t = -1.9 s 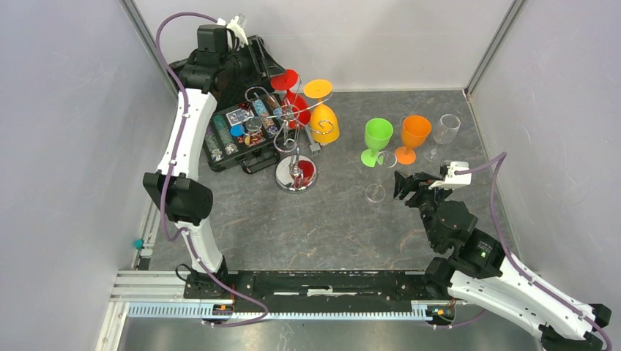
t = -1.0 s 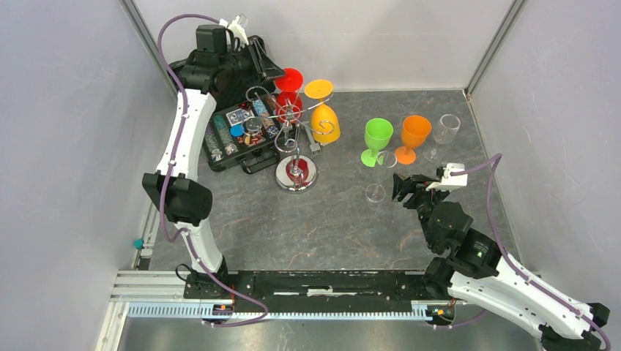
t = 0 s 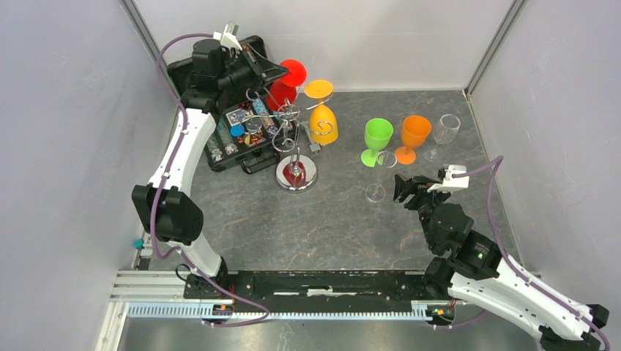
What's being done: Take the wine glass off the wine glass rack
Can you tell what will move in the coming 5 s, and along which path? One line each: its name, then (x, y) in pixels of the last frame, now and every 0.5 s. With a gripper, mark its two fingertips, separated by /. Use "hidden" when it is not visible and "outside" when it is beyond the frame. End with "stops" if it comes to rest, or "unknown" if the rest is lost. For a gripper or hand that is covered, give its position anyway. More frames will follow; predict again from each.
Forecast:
red wine glass: (284, 89) (290, 83) (295, 85) (292, 92) (277, 87) (268, 65) (276, 78) (285, 92) (272, 114) (273, 122) (286, 111)
robot's left gripper: (287, 70)/(287, 70) (290, 64)/(290, 64) (293, 67)/(293, 67) (288, 73)/(288, 73) (271, 68)/(271, 68) (265, 51)/(265, 51) (262, 46)/(262, 46) (246, 76)/(246, 76) (218, 112)/(218, 112) (215, 114)/(215, 114) (222, 106)/(213, 106)
robot's right gripper: (396, 174)/(418, 175) (397, 173)/(419, 175) (397, 174)/(419, 175) (396, 173)/(418, 175) (394, 173)/(420, 175) (384, 170)/(413, 168) (360, 156)/(386, 149) (325, 149)/(342, 133) (303, 153)/(305, 124) (304, 151)/(303, 138) (303, 146)/(303, 146)

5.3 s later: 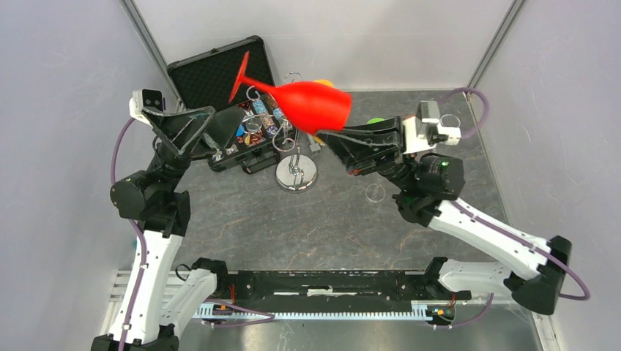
red wine glass: (300, 101) (396, 106) (441, 149) (440, 169) (427, 174) (422, 175) (419, 175) stops
robot's left gripper: (241, 108)/(214, 105) (243, 105)/(241, 115) (246, 112)/(256, 120) (248, 112)/(258, 119) (251, 113)/(260, 121) (254, 114)/(262, 123) (256, 112)/(264, 120) (260, 107)/(268, 109) (244, 113)/(259, 113) (231, 125)/(252, 124) (238, 136)/(258, 133)
robot's right gripper: (318, 126)/(318, 126) (390, 122)/(390, 122) (422, 153)/(422, 153) (433, 174)/(433, 174) (415, 181)/(415, 181) (411, 183)/(411, 183) (413, 180)/(420, 179) (406, 160)/(423, 156) (355, 119)/(365, 119) (331, 84)/(342, 88) (322, 80)/(331, 84)

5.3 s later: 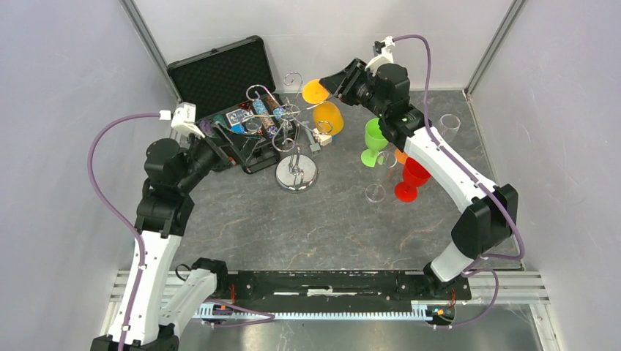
yellow wine glass: (324, 111) (330, 108) (330, 102) (334, 99) (331, 103) (317, 105) (316, 94) (333, 76) (360, 90) (376, 135) (370, 159)
robot's left gripper: (238, 139)/(258, 135) (236, 143)/(257, 138) (232, 144)/(255, 139) (231, 145)/(254, 139) (228, 145)/(251, 139) (223, 143)/(247, 138) (222, 145)/(245, 139) (223, 145)/(246, 142) (241, 141)/(257, 143) (294, 146)/(301, 150) (346, 165)/(355, 166)
robot's right gripper: (322, 80)/(328, 84) (317, 82)/(323, 85) (320, 86)/(320, 86) (328, 79)/(328, 79) (330, 84)/(330, 84) (314, 90)/(314, 90) (312, 80)/(312, 80) (331, 57)/(331, 57) (362, 73)/(362, 73) (372, 134)/(372, 134) (367, 156)/(367, 156)

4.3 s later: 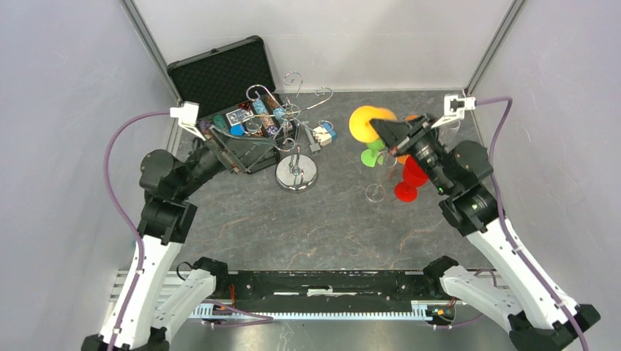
yellow wine glass: (377, 125) (373, 157) (364, 163) (355, 159) (347, 149) (347, 149) (355, 157) (364, 164) (374, 160) (421, 137) (476, 132)
robot's left gripper: (268, 138)/(276, 140) (339, 164)/(348, 165) (353, 161)/(354, 161) (357, 166)/(357, 166) (333, 153)/(333, 153) (319, 149)/(319, 149) (313, 150)/(313, 150) (319, 151)/(319, 151) (327, 153)/(319, 152) (327, 155)/(316, 167) (306, 155)/(319, 168)
robot's right gripper: (373, 118)/(373, 118) (370, 151)/(370, 151) (364, 158)/(364, 158) (360, 159)/(364, 156) (402, 156)/(416, 144) (374, 179)/(377, 155) (388, 198)/(384, 174) (387, 200)/(383, 182) (388, 186)/(388, 186) (425, 109)/(425, 109) (463, 126)/(463, 126)

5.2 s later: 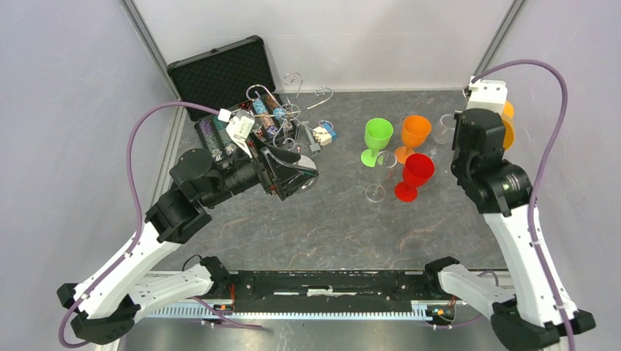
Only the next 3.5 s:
yellow wine glass: (493, 130) (472, 155) (456, 166) (448, 174) stops
robot's left gripper: (301, 156)/(317, 170) (297, 161)/(316, 177) (296, 163)/(315, 179) (294, 170)/(313, 185) (294, 170)/(314, 184) (272, 161)/(296, 170) (208, 169)/(236, 166) (185, 189)/(216, 181)
robot's right gripper: (476, 127)/(476, 127) (460, 155)/(460, 155) (444, 172)/(444, 172) (438, 177)/(440, 177) (439, 174)/(445, 173) (440, 160)/(453, 160) (440, 146)/(476, 147) (473, 165)/(513, 176)

